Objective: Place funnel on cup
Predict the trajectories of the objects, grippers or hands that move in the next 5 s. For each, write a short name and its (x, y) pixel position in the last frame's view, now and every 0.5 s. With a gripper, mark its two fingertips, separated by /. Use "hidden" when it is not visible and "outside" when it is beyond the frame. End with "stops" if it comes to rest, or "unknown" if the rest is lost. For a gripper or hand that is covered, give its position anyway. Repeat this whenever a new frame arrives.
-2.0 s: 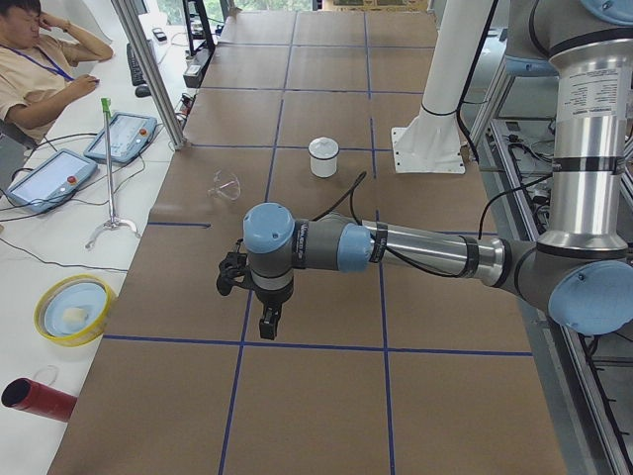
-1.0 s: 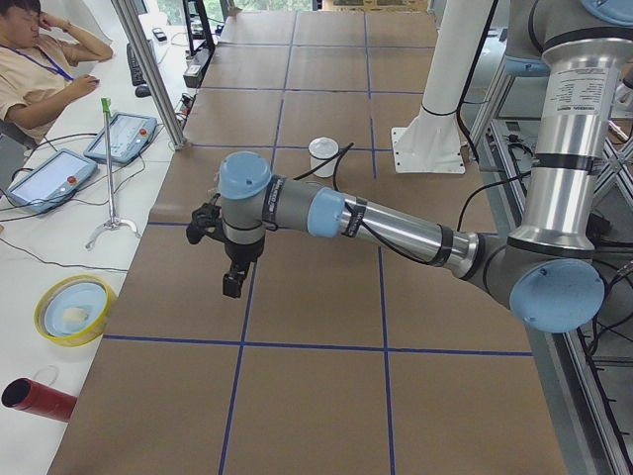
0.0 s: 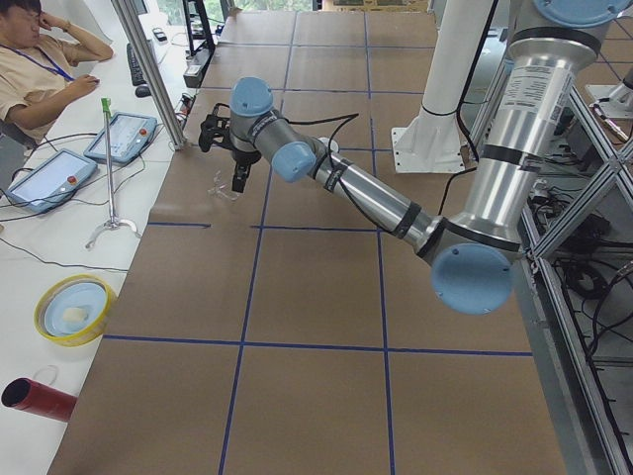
robot's left gripper: (256, 170)/(259, 144) (294, 140)/(290, 119) (316, 143)/(311, 126) (319, 149)/(314, 133) (323, 150)/(318, 134) (325, 150)/(320, 134) (326, 152)/(320, 137) (326, 152)/(320, 136) (325, 150)/(321, 139) (324, 147)/(322, 140) (323, 139)/(321, 133)

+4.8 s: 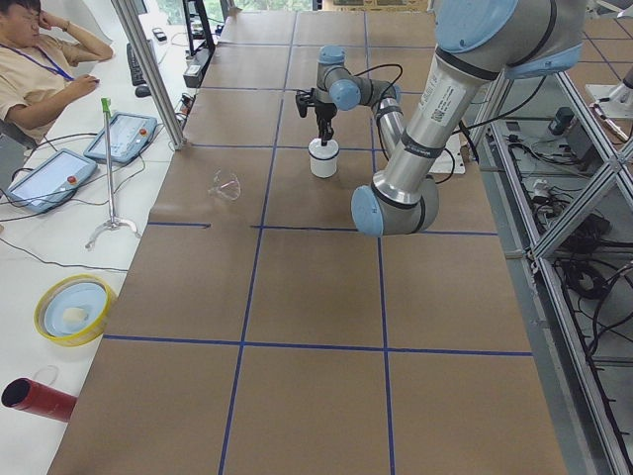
white round lid: (323, 147) (321, 163) (319, 179) (318, 189) (318, 194) (318, 199) stops
robot's left gripper: (325, 145)/(323, 139) (319, 138)/(318, 131) (321, 171)/(320, 163) (318, 195)/(317, 188) (318, 199)/(318, 192) (318, 198)/(317, 191) (318, 200)/(317, 191) (314, 183)/(310, 163) (286, 159)/(274, 136) (261, 168)/(244, 148) (235, 180)/(217, 163)

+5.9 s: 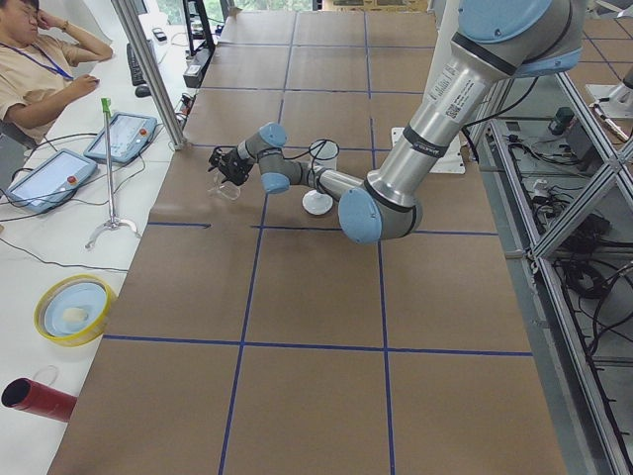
clear funnel: (226, 186) (226, 172) (226, 159) (245, 139) (286, 113) (302, 112) (310, 119) (318, 125) (321, 132) (323, 138) (324, 144)
robot's left gripper: (224, 181)/(211, 170) (215, 174)/(214, 174) (213, 150)/(213, 150) (239, 110)/(238, 110) (274, 92)/(273, 91) (314, 104)/(313, 104) (320, 113)/(319, 112) (315, 118)/(314, 118) (315, 126)/(315, 126) (322, 135)/(321, 135) (321, 135)/(321, 135)

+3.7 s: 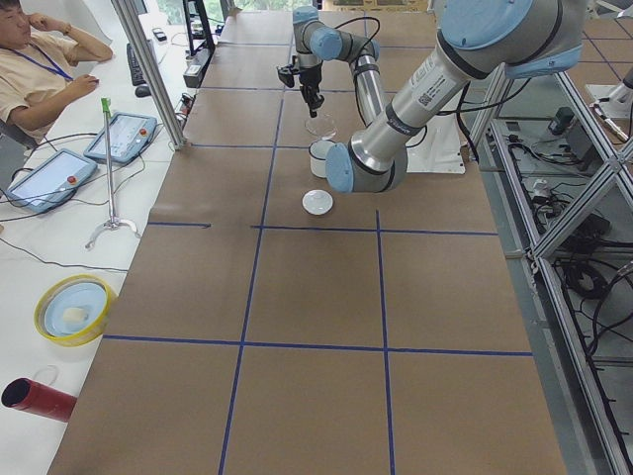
clear funnel: (320, 128) (322, 134) (323, 140) (324, 145) stops
robot's left gripper: (315, 120)/(314, 120) (319, 130)/(318, 130) (322, 135)/(322, 135) (321, 136)/(321, 136) (320, 137)/(320, 137) (320, 139)/(319, 139) (319, 135)/(313, 127) (299, 137)/(296, 120) (255, 187)/(263, 167) (244, 297)/(256, 265) (274, 357)/(282, 320)

